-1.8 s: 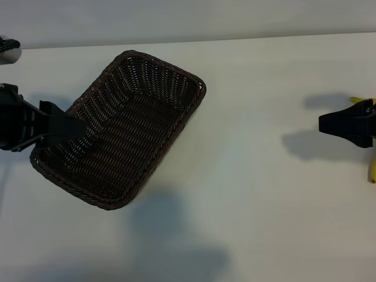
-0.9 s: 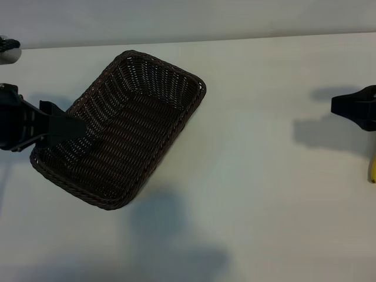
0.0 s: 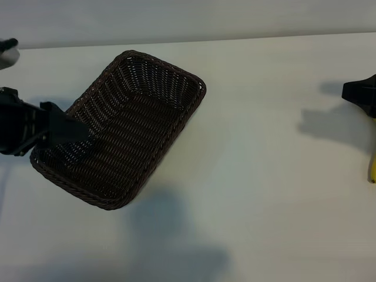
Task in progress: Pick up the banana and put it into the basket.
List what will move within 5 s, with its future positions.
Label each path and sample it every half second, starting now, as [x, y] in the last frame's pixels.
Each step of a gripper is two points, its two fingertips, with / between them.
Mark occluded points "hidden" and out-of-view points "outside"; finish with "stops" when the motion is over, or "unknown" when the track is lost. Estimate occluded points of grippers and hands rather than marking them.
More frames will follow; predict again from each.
dark brown wicker basket: [120, 130] [120, 130] [120, 130] [120, 130] [120, 130] [120, 130] [120, 130] [120, 130] [128, 129] [138, 128] [150, 121]
robot's left gripper: [59, 135]/[83, 130] [41, 167]/[61, 138] [20, 195]/[42, 166] [50, 195]/[73, 168] [45, 197]/[67, 170] [47, 194]/[67, 168] [52, 195]/[73, 170] [63, 193]/[81, 170] [71, 185]/[77, 177] [84, 183]/[89, 176] [92, 181]/[98, 174]

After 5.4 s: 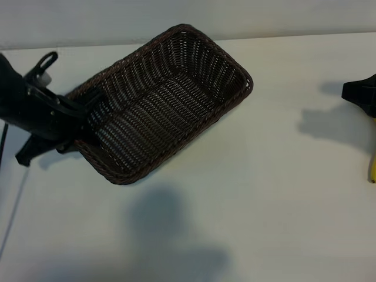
dark brown wicker basket: [162, 106] [175, 105] [190, 113] [205, 120] [215, 127] [216, 127] [214, 125] stops
robot's left gripper: [90, 146]/[97, 141] [94, 122]/[101, 119] [113, 107]/[120, 106] [137, 120]/[144, 119] [147, 128]/[154, 127] [147, 128]/[155, 127] [135, 133]/[161, 129] [126, 111]/[152, 108] [112, 61]/[139, 59] [37, 35]/[68, 36] outside/[25, 28]

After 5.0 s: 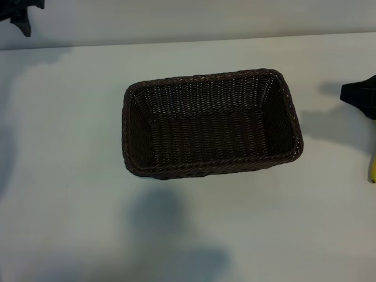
robot's left gripper: outside/[25, 28] outside outside outside outside outside outside stops
robot's right gripper: [347, 94]/[373, 95] [347, 96]/[374, 96] [347, 96]/[374, 96] [347, 96]/[374, 96] [347, 96]/[374, 96] [347, 96]/[374, 96] [343, 102]/[369, 102] [343, 91]/[369, 91] [352, 94]/outside outside outside

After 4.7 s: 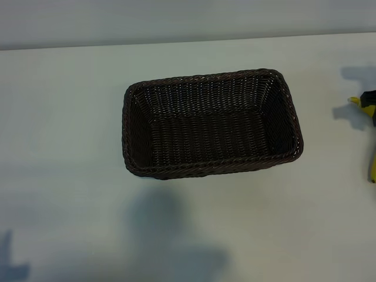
yellow banana: [374, 134] [374, 134] [374, 134] [375, 129] [375, 113] [373, 86] [345, 75] [281, 91] [236, 101] [221, 106] [222, 118]
robot's right gripper: outside outside outside outside outside outside [351, 92]/[372, 88] [270, 108]/[288, 99] [231, 102]/[242, 85] [222, 114]/[232, 98] [221, 118]/[231, 102]

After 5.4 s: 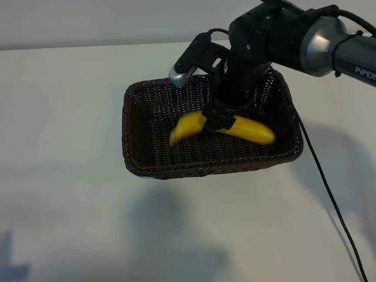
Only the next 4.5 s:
robot's right gripper: [215, 124]/[231, 100] [225, 136]/[242, 114] [216, 98]/[236, 76] [283, 59]/[311, 48] outside outside outside outside outside outside

